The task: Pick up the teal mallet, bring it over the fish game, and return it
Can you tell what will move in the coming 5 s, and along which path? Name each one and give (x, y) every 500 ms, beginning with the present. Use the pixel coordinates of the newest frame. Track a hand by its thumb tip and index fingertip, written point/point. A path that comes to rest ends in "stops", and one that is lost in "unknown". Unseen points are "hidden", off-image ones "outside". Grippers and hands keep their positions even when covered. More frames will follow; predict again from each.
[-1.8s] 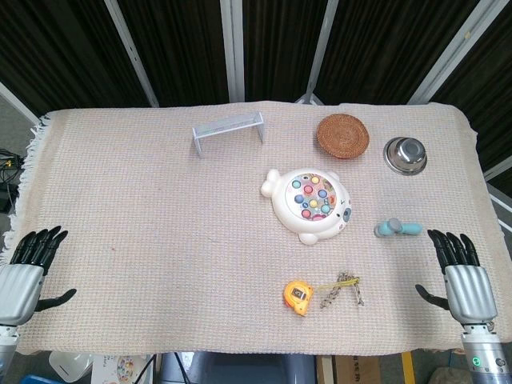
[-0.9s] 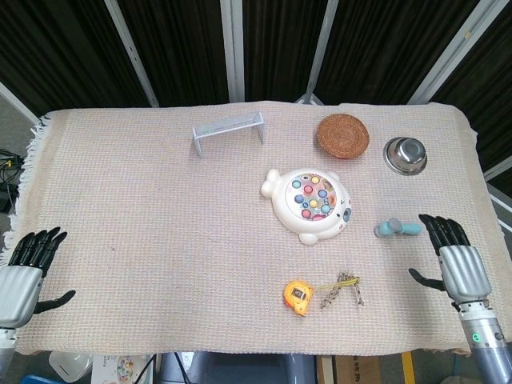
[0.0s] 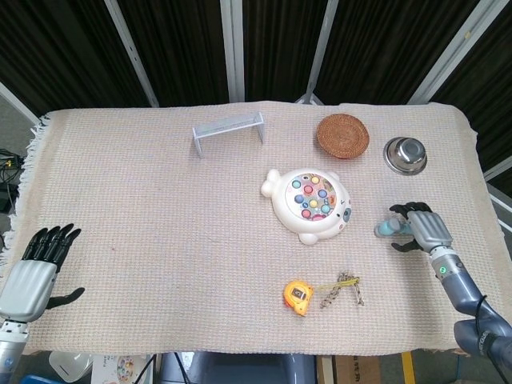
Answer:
teal toy mallet: (397, 228) (397, 228) (397, 228) (397, 228) (396, 227) (395, 227) (394, 226) (383, 220) (355, 211) (336, 202) (335, 201)
right robot hand: (392, 244)/(390, 209) (393, 238)/(390, 213) (395, 235)/(392, 217) (394, 233)/(392, 218) (393, 232)/(391, 217) (391, 232)/(390, 216) (390, 230)/(390, 215) (379, 225)/(378, 209) (353, 215)/(350, 198) (335, 207)/(329, 190) (334, 206)/(327, 189)

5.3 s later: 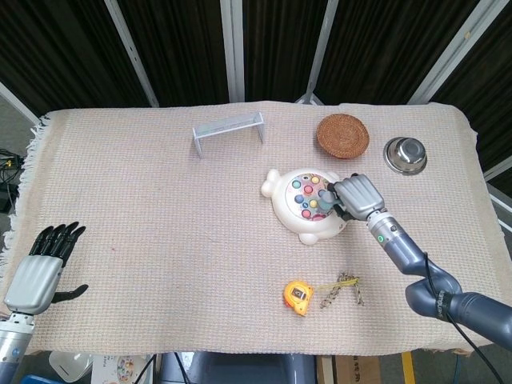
teal toy mallet: (335, 201) (337, 203) (350, 199) (379, 213) (392, 222) (394, 227) (395, 228) (398, 233) (398, 227) (398, 224) (398, 222)
right robot hand: (334, 206)/(328, 189) (336, 207)/(330, 190) (348, 204)/(342, 187) (374, 217)/(371, 200) (388, 226)/(387, 209) (391, 230)/(391, 214) (392, 234)/(391, 217) (397, 240)/(392, 221) (394, 234)/(390, 217) (394, 230)/(389, 214) (395, 228)/(390, 212)

